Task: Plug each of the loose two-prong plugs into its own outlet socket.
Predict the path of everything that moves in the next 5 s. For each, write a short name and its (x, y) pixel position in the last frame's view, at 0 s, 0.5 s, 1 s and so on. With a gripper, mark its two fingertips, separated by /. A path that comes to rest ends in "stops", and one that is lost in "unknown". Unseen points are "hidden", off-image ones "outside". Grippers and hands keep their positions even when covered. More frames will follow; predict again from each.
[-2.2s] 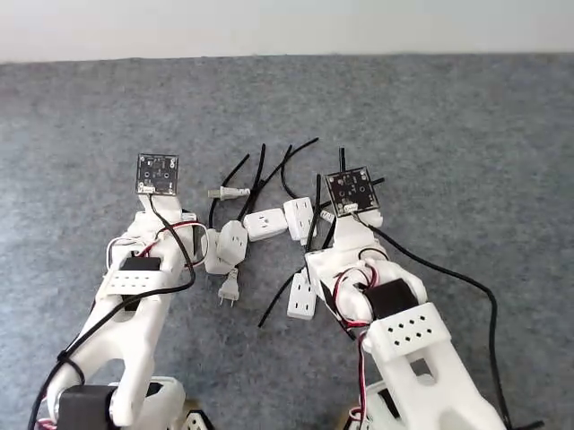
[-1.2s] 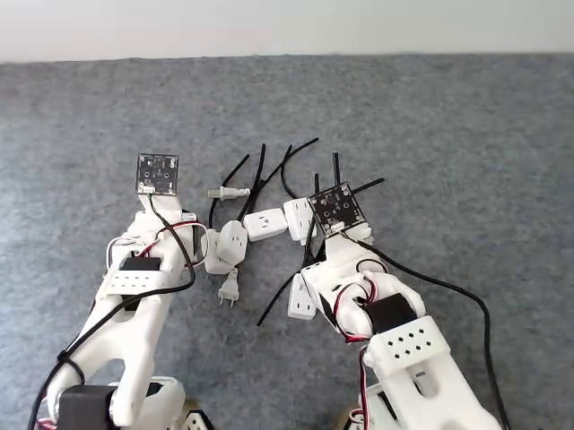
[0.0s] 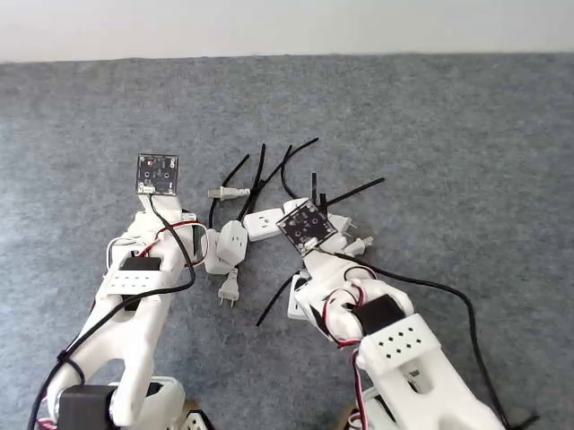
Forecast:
white outlet socket: (302, 295) (302, 295) (302, 295) (297, 297) (292, 300) (293, 296) (294, 295) (294, 296) (294, 296) (294, 296) (294, 290)
right gripper: (317, 290)/(328, 283) (310, 291)/(321, 284) (310, 290)/(321, 283) (305, 293)/(317, 284) (301, 295)/(313, 285) (338, 296)/(355, 285) (337, 311)/(360, 292) (312, 319)/(343, 288) (291, 306)/(319, 281) (285, 301)/(314, 281) (286, 295)/(309, 282)

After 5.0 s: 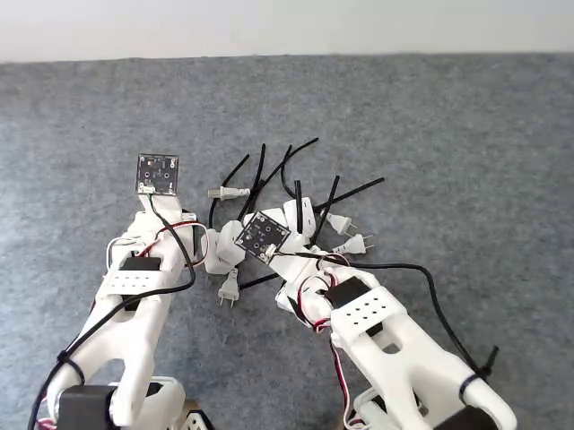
white outlet socket: (266, 224) (266, 224) (266, 224) (266, 224) (266, 224) (266, 224) (266, 224) (267, 224) (273, 221) stops
white outlet socket: (232, 242) (232, 242) (232, 242) (232, 242) (232, 242) (232, 242) (232, 242) (235, 242) (253, 248) (260, 252) (261, 253)
left gripper: (165, 242)/(177, 242) (165, 242)/(177, 242) (165, 242)/(177, 242) (164, 242)/(175, 242) (162, 242)/(174, 242) (162, 242)/(174, 242) (163, 244)/(175, 244) (170, 247)/(182, 248) (206, 250)/(218, 253) (225, 253)/(238, 256) (231, 257)/(251, 255)
right gripper: (286, 295)/(309, 282) (293, 288)/(317, 284) (422, 272)/(445, 271) outside outside outside outside outside (466, 276)/(479, 280) (462, 275)/(474, 279) (461, 274)/(473, 278)

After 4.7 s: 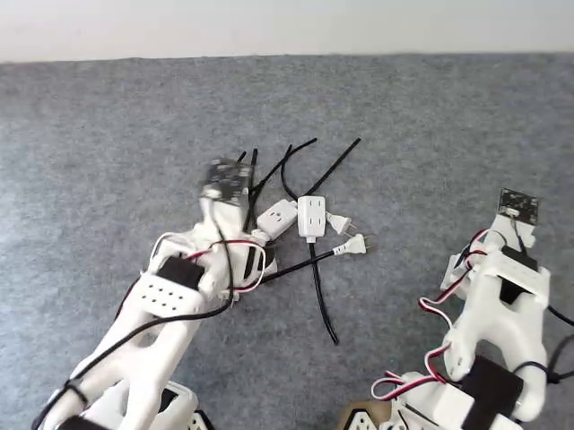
white outlet socket: (277, 219) (277, 219) (278, 219) (280, 218) (280, 218) (280, 218) (281, 218) (282, 218) hidden (291, 217) (287, 215)
white outlet socket: (261, 253) (261, 253) (261, 253) (261, 253) (261, 253) (261, 254) (261, 255) (270, 281) (288, 302) (300, 299) (292, 292)
white two-prong plug: (353, 245) (353, 245) (353, 245) (353, 245) (353, 245) (353, 245) (353, 245) (360, 255) (369, 262) stops
left gripper: (228, 254)/(242, 256) (233, 258)/(257, 254) (236, 259)/(270, 254) (239, 259)/(275, 254) (243, 259)/(276, 256) (245, 256)/(275, 254) (246, 254)/(274, 252) (257, 274)/(284, 277) (275, 292)/(302, 296) (286, 292)/(313, 293) (278, 287)/(305, 287)

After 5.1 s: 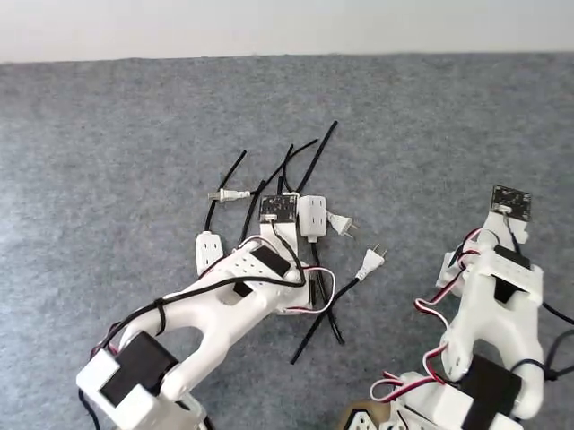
left gripper: (276, 286)/(303, 286) (270, 282)/(299, 282) (263, 278)/(295, 278) (237, 271)/(267, 272) (223, 264)/(252, 265) stops
right gripper: (455, 272)/(467, 276) (455, 272)/(467, 276) (455, 272)/(467, 276) (420, 269)/(436, 274) (373, 264)/(394, 269) (352, 271)/(375, 275) (338, 282)/(362, 283) (333, 289)/(355, 289) (335, 293)/(351, 293) (337, 298)/(347, 297) (350, 295)/(358, 295)

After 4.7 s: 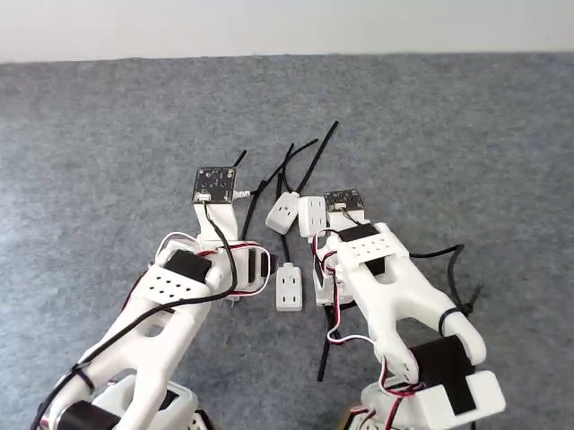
white two-prong plug: hidden hidden hidden hidden hidden hidden (405, 251) (393, 231) (405, 219) (411, 226) (410, 226)
right gripper: (337, 299)/(345, 298) (358, 293)/(366, 293) (379, 287)/(387, 288) (404, 287)/(412, 288) (426, 282)/(434, 285) (424, 308)/(432, 311) (425, 271)/(431, 277) (420, 228)/(424, 235) (436, 203)/(441, 212) (440, 192)/(448, 210) (432, 201)/(436, 219)

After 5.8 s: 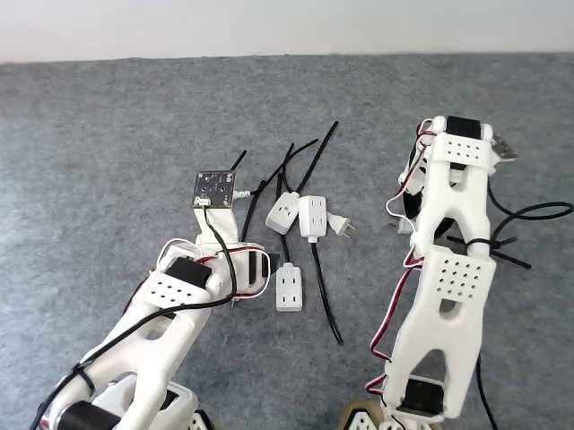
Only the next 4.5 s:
white two-prong plug: (409, 226) (405, 231) (401, 235) (398, 238) (394, 240) (390, 254) (389, 277) (409, 274) (423, 271) (424, 272)
right gripper: (420, 215)/(416, 233) (417, 218)/(417, 232) (415, 221)/(418, 230) (411, 222)/(417, 228) (403, 221)/(410, 226) (396, 232)/(404, 235) (392, 254)/(401, 256) (410, 251)/(419, 253) (422, 248)/(430, 248) (421, 249)/(430, 248)

